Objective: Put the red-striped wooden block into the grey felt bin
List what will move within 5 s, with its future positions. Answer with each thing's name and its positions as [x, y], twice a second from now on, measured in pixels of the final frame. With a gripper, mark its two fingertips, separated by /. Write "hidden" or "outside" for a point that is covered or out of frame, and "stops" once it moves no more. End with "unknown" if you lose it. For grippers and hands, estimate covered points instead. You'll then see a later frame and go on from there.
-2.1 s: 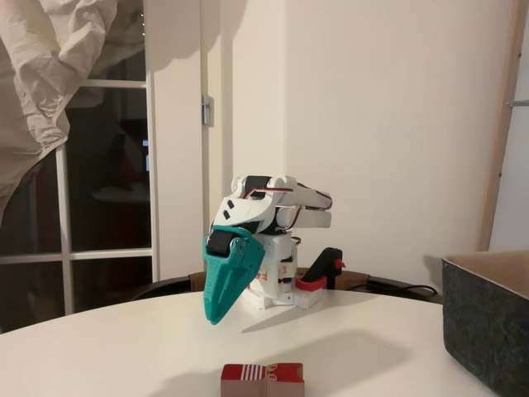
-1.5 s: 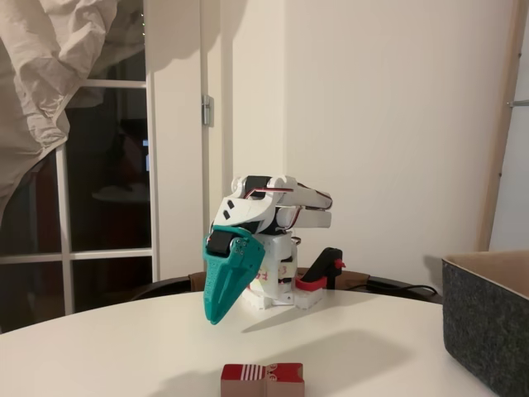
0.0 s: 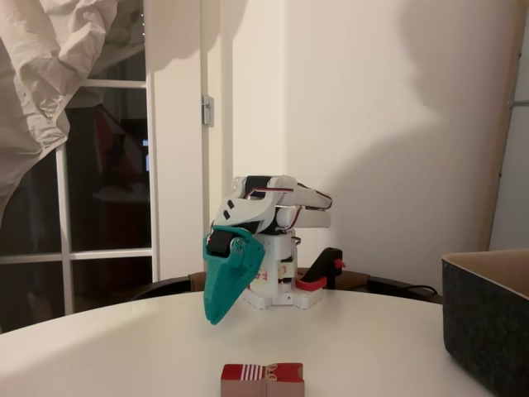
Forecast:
gripper: [183, 278]/[183, 278] [183, 278]/[183, 278] [183, 278]/[183, 278] [183, 277]/[183, 277] [188, 206]/[188, 206] [230, 174]/[230, 174] [247, 273]/[259, 264] [254, 336]/[279, 339] [263, 355]/[293, 359] [270, 370]/[306, 371] outside

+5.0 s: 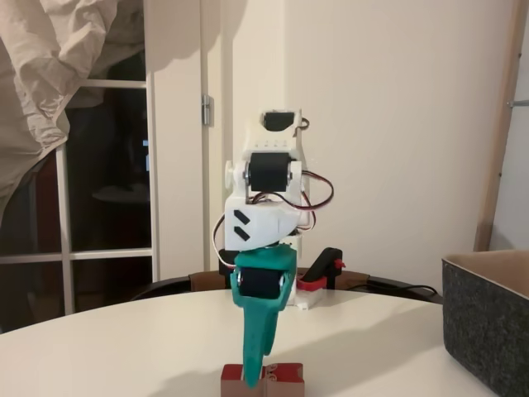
red-striped wooden block: [263, 382] [263, 382] [263, 382] [261, 380] [254, 376] [234, 359] [211, 300] [277, 239] [401, 194] [505, 213] hidden
gripper: outside outside outside outside outside outside [187, 303]/[193, 297] [242, 146]/[254, 129] [462, 96]/[474, 80] outside outside

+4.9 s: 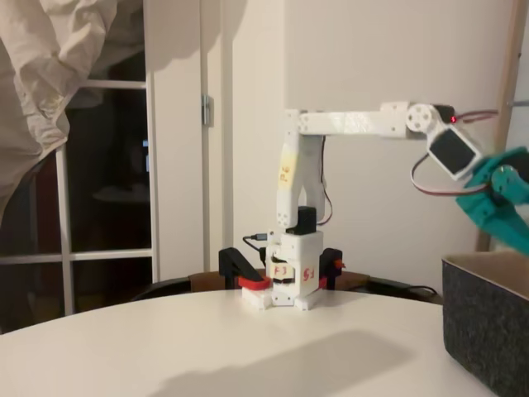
gripper: outside outside outside [376, 131]/[397, 108] [209, 237]/[214, 231] [180, 251]/[180, 250] [175, 278]/[175, 278] stops

